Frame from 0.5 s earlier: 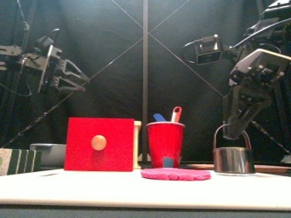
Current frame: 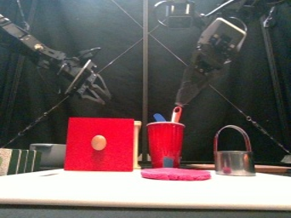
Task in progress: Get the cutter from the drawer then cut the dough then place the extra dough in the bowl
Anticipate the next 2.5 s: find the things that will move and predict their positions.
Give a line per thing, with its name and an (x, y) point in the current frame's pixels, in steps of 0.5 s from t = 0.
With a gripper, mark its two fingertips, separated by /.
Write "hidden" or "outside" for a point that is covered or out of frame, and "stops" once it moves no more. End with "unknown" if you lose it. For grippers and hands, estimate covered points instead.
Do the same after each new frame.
left gripper: (110, 97)/(105, 104) (122, 119)/(115, 125) (122, 122)/(115, 127) stops
right gripper: (180, 106)/(177, 104) (110, 124)/(105, 121) (86, 148)/(83, 145) (87, 157)/(85, 154) (89, 155)/(88, 152) (94, 155)/(92, 152)

